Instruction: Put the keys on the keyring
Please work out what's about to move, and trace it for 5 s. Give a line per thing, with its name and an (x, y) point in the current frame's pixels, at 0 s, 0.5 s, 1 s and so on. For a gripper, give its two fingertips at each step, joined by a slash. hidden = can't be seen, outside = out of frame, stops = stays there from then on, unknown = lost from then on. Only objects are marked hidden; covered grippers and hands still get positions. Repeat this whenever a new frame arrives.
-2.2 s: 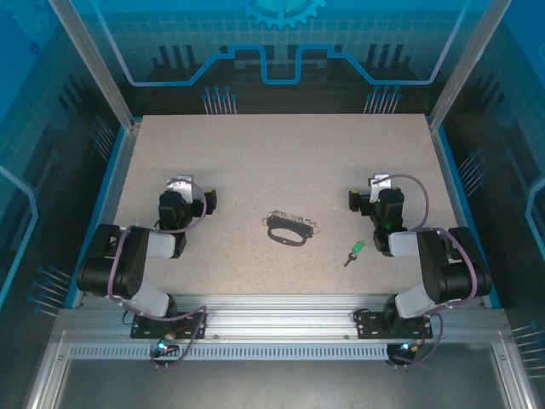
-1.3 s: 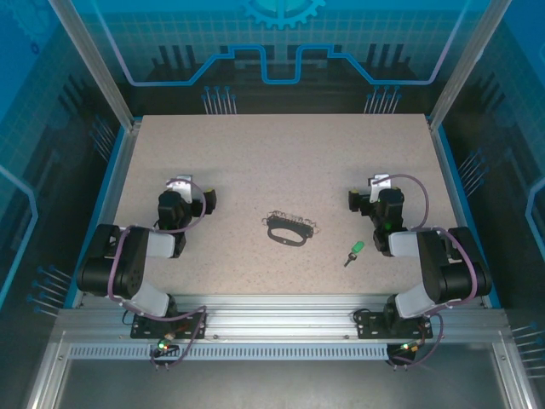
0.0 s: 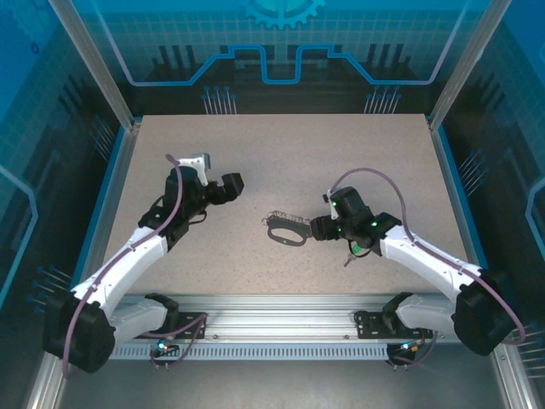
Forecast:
metal key holder with rings: (290, 228) (290, 228) (290, 228) (289, 228) (289, 228) (289, 228) (289, 228) (286, 226) (282, 219) (279, 209) (281, 205)
robot's left gripper: (212, 183)/(238, 178) (221, 204)/(245, 196) (227, 203)/(251, 196) (229, 200)/(253, 193) (231, 199)/(255, 192) (232, 198)/(255, 192) (234, 194)/(257, 188) (235, 193)/(258, 186) (237, 182)/(260, 174) (238, 174)/(260, 167) (233, 184)/(254, 178)
robot's right gripper: (316, 227)/(336, 222) (306, 232)/(317, 229) (306, 236)/(313, 234) (305, 236)/(311, 234) (307, 234)/(311, 232) (309, 231)/(310, 231) (310, 231)/(315, 229) (313, 229)/(314, 229) (292, 207)/(292, 207) (286, 191)/(286, 190) (300, 186)/(301, 186)

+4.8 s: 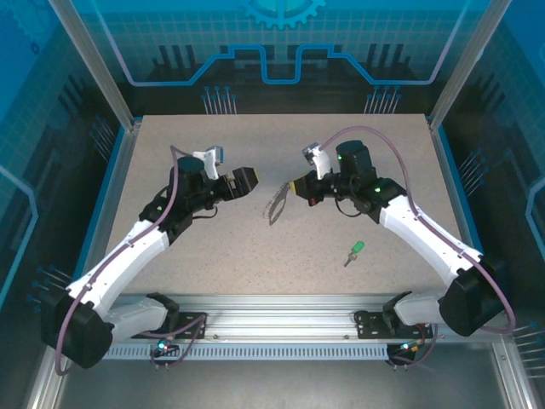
metal key holder with rings: (277, 203) (286, 209) (278, 219) (272, 222) (272, 225) (273, 227) (273, 228) (273, 228) (273, 228) (286, 221) (299, 206)
robot's left gripper: (235, 181)/(256, 175) (235, 189)/(256, 183) (239, 194)/(261, 188) (240, 197)/(262, 191) (241, 200)/(262, 195) (242, 198)/(263, 193) (243, 197)/(264, 193) (243, 197)/(264, 193) (243, 197)/(264, 193) (243, 195)/(265, 191) (247, 162)/(262, 160)
robot's right gripper: (291, 185)/(292, 185) (298, 191)/(298, 190) (294, 206)/(294, 206) (291, 225)/(292, 225) (295, 231)/(295, 231) (297, 235)/(300, 234) (297, 235)/(300, 233) (297, 234)/(300, 233) (298, 236)/(299, 235) (296, 222)/(296, 222) (292, 177)/(293, 176)

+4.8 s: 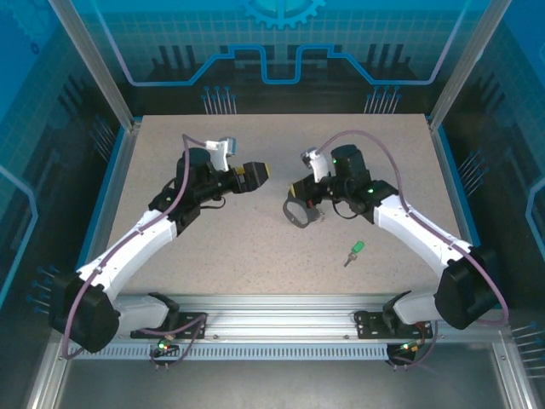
metal key holder with rings: (301, 210) (295, 200) (288, 194) (279, 190) (272, 185) (278, 186) (284, 188) (287, 191) (285, 194) (279, 192) (279, 191)
robot's left gripper: (247, 171)/(268, 169) (256, 159)/(264, 158) (265, 158)/(267, 159) (270, 165)/(272, 165) (276, 167)/(278, 168) (278, 167)/(279, 167) (280, 166)/(281, 166) (283, 172)/(283, 172) stops
robot's right gripper: (292, 188)/(292, 188) (283, 173)/(283, 172) (279, 171)/(279, 170) (280, 171)/(280, 171) (280, 169)/(280, 168) (280, 169)/(281, 168) (282, 168)/(284, 165) (305, 166)/(310, 160) (289, 177)/(294, 172) (288, 175)/(291, 172) (288, 175)/(288, 174)

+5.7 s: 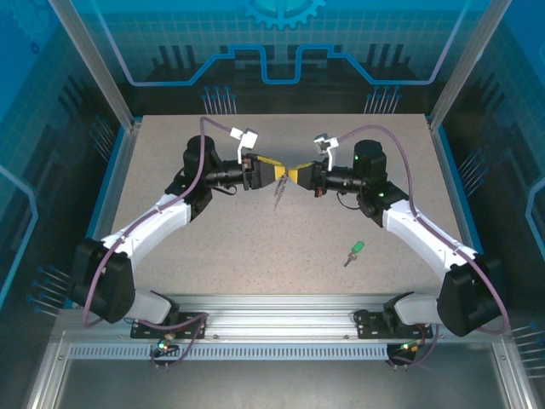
metal key holder with rings: (280, 189) (291, 194) (288, 189) (280, 186) (280, 184) (279, 187) (286, 191) (284, 191) stops
robot's left gripper: (281, 166)/(284, 170) (269, 160)/(274, 163) (274, 159)/(275, 160) (276, 164)/(276, 165) (279, 168)/(280, 169) (282, 171)/(282, 171) stops
robot's right gripper: (290, 173)/(290, 173) (294, 171)/(294, 170) (291, 169)/(291, 168) (288, 170)/(288, 169) (288, 168)/(288, 168) (287, 169)/(287, 169) (287, 169)/(287, 169) (287, 169)/(287, 169) (287, 169)/(287, 169) (287, 169)/(288, 168) (299, 164)/(308, 160)

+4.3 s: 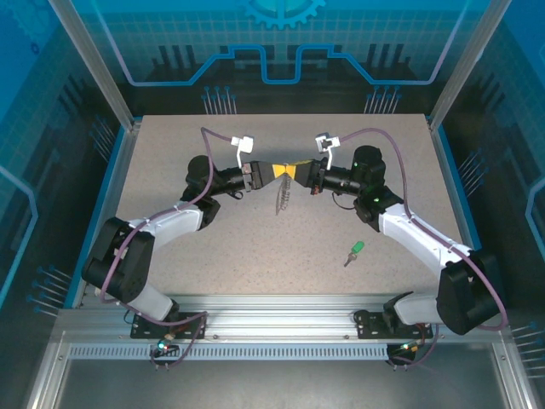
metal key holder with rings: (283, 191) (281, 191) (280, 192) (280, 192) (283, 194) (282, 200) (280, 196) (281, 194) (282, 197) (286, 200) (290, 204)
key with green tag: (354, 253) (354, 253) (354, 253) (354, 253) (354, 253) (354, 253) (354, 253) (354, 253) hidden hidden (308, 196)
robot's left gripper: (284, 169)/(284, 169) (285, 169)/(285, 169) (285, 172)/(285, 173) (281, 174)/(281, 174) (281, 178)/(281, 178) (281, 178)/(281, 179) (281, 178)/(281, 179) (281, 179)/(281, 179) (281, 179)/(281, 179) (285, 186)/(285, 187) (287, 187)/(287, 188)
robot's right gripper: (287, 169)/(288, 169) (287, 169)/(291, 167) (322, 170)/(336, 171) (346, 237)/(361, 241) (352, 248)/(364, 252) (350, 248)/(357, 251) (351, 249)/(357, 251) (354, 250)/(356, 250) (350, 241)/(350, 241) (320, 196)/(321, 196) (310, 190)/(310, 190)

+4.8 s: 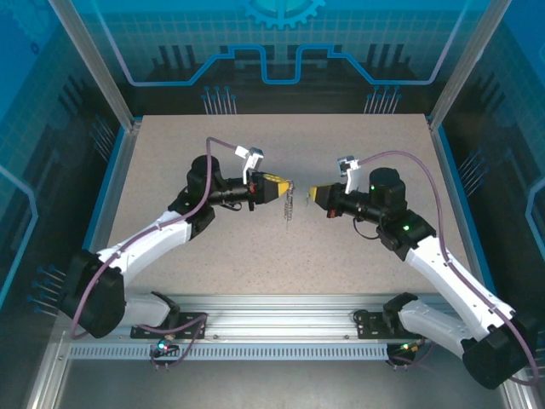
metal key holder with rings: (289, 203) (291, 205) (293, 207) (295, 209) stops
robot's left gripper: (288, 185)/(288, 185) (289, 187)/(290, 187) (295, 190)/(295, 191) stops
robot's right gripper: (312, 190)/(312, 190) (309, 191)/(309, 191) (306, 182)/(307, 182) (303, 182)/(304, 182) (303, 183)/(303, 183) (308, 186)/(308, 186) (306, 188)/(306, 188) (305, 186)/(305, 186) (303, 183)/(303, 183) (304, 184)/(304, 183) (307, 185)/(307, 185)

